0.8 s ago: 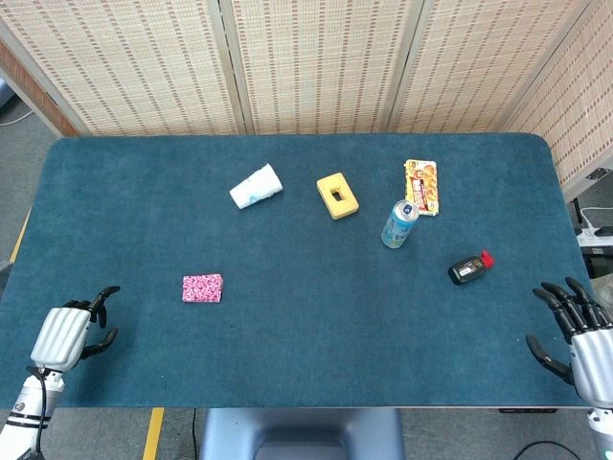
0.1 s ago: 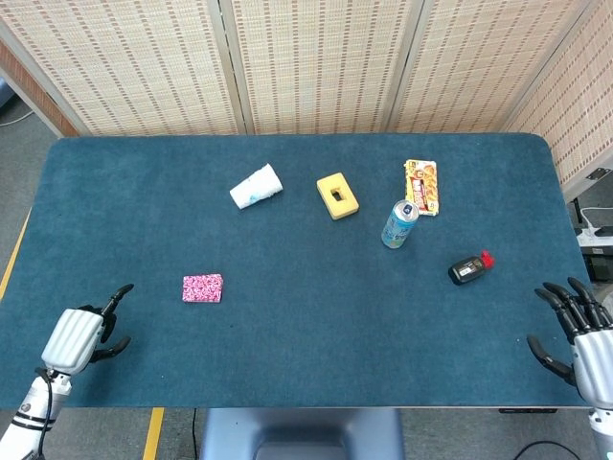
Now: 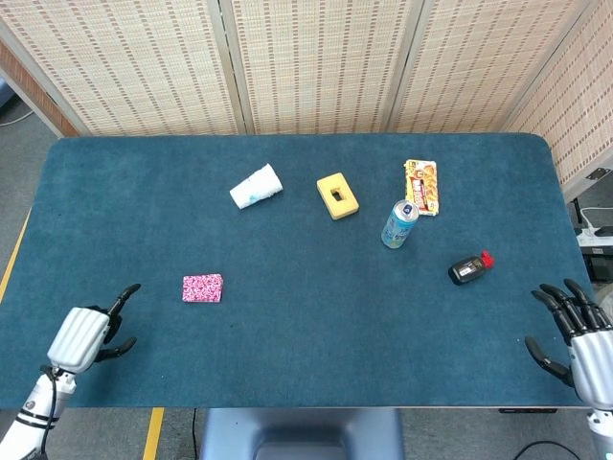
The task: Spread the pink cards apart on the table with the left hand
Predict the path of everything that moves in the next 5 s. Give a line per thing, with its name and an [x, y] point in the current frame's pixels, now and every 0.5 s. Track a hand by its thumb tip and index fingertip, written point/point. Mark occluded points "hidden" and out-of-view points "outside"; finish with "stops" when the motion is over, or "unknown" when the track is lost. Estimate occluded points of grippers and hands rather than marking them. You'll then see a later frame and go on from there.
pink patterned cards: [202, 288] [202, 288] [202, 288] [202, 288] [202, 288] [202, 288] [202, 288] [202, 290] [203, 291] [193, 290] [165, 295]
left robot hand: [135, 339]/[140, 286] [169, 325]/[183, 286] [187, 309]/[202, 273] [190, 306]/[200, 269] [191, 306]/[197, 268] [196, 307]/[200, 269] [200, 307]/[203, 270] [201, 307]/[202, 272] [202, 307]/[202, 274] [191, 306]/[192, 273] [163, 310]/[164, 277]
right robot hand: [527, 338]/[532, 292] [529, 340]/[534, 294] [533, 341]/[538, 294] stops

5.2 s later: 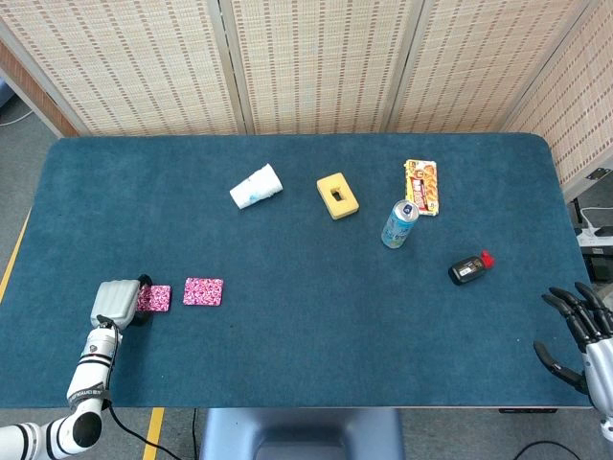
pink patterned cards: [203, 291] [203, 291] [203, 291] [203, 291] [203, 291] [203, 292] [203, 295] [201, 296] [184, 298] [150, 321] [144, 330]
left robot hand: [148, 313]/[149, 281] [143, 315]/[143, 273] [170, 312]/[173, 269] [195, 312]/[199, 270] [201, 312]/[205, 273] [204, 310]/[207, 276] [205, 310]/[208, 277] [203, 311]/[205, 278] [187, 314]/[189, 280] [153, 338]/[153, 304] [147, 350]/[146, 312]

